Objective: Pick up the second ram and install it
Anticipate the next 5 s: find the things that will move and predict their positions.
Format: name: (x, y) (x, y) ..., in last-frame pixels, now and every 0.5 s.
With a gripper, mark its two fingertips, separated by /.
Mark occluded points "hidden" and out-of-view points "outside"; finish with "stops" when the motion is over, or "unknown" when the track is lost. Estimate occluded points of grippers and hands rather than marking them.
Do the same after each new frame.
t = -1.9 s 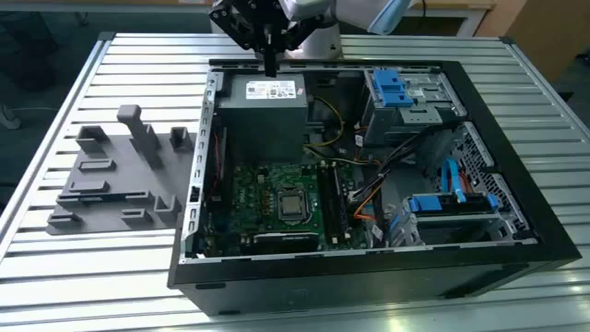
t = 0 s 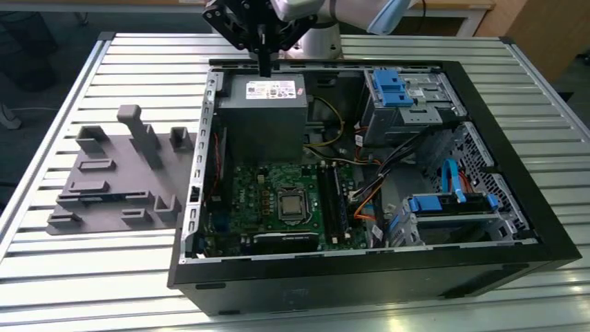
gripper: (267, 80)/(267, 80) (266, 80)/(265, 80) (265, 81)/(264, 81) (263, 81)/(263, 81) (262, 81)/(262, 81) (261, 81)/(261, 81) (260, 81)/(259, 81) (257, 81)/(257, 81) (256, 81)/(255, 81) stops

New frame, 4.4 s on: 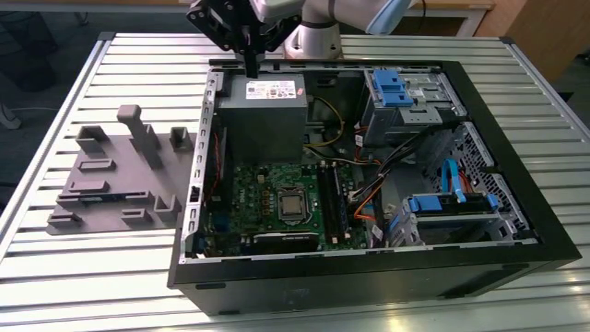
gripper: (255, 81)/(254, 81) (253, 81)/(252, 81) (251, 82)/(250, 81) (249, 82)/(249, 82) (248, 82)/(247, 82) (246, 82)/(246, 82) (245, 82)/(244, 82) (243, 82)/(243, 82) (241, 82)/(241, 82) stops

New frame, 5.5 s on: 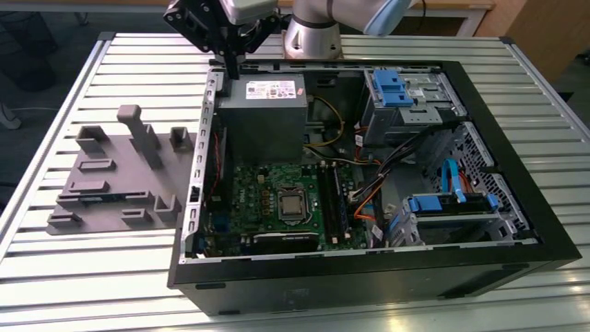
gripper: (237, 82)/(236, 82) (235, 83)/(235, 82) (233, 83)/(232, 83) (231, 83)/(230, 83) (229, 83)/(228, 83) (227, 83)/(226, 83) (225, 83)/(224, 83) (223, 83)/(222, 83) (221, 83)/(221, 83) stops

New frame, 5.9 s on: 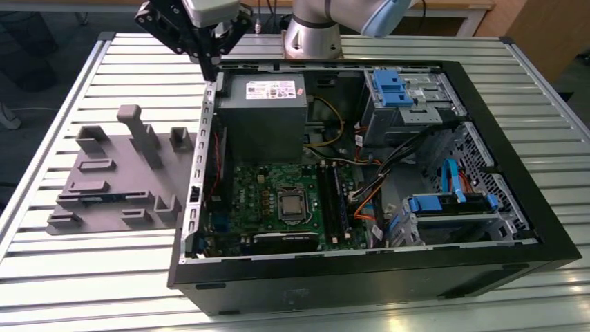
gripper: (214, 84)/(213, 84) (212, 84)/(212, 84) (210, 84)/(209, 84) (207, 84)/(207, 84) (204, 84)/(204, 84) (202, 84)/(202, 84) (199, 85)/(199, 85) (197, 85)/(196, 85) (195, 85)/(194, 85) stops

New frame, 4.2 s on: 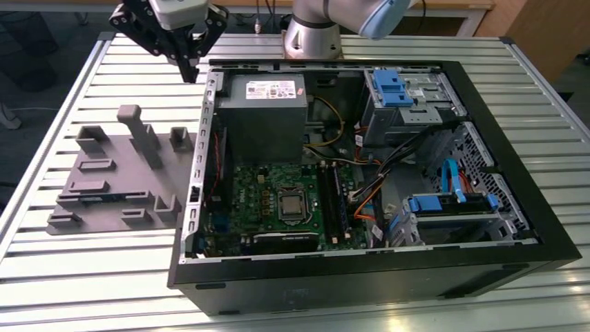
gripper: (194, 85)/(194, 85) (192, 86)/(191, 86) (190, 86)/(189, 86) (188, 86)/(187, 86) (186, 86)/(186, 86) (184, 87)/(183, 87) (182, 87)/(181, 87) (180, 87)/(179, 87) (178, 88)/(177, 88) stops

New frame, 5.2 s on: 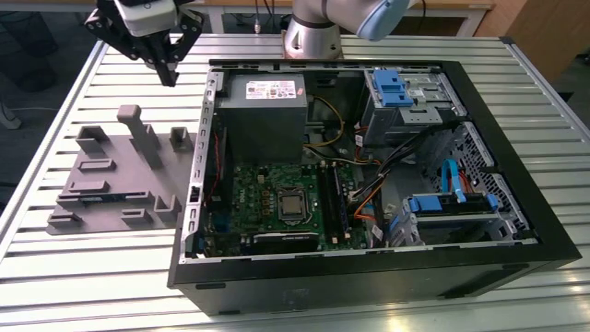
gripper: (174, 89)/(173, 89) (172, 89)/(172, 89) (170, 89)/(170, 89) (168, 90)/(168, 90) (167, 90)/(166, 90) (166, 90)/(165, 90) (166, 90)/(165, 90) (161, 90)/(161, 90) (157, 91)/(156, 91) (152, 91)/(151, 91) (148, 92)/(148, 92)

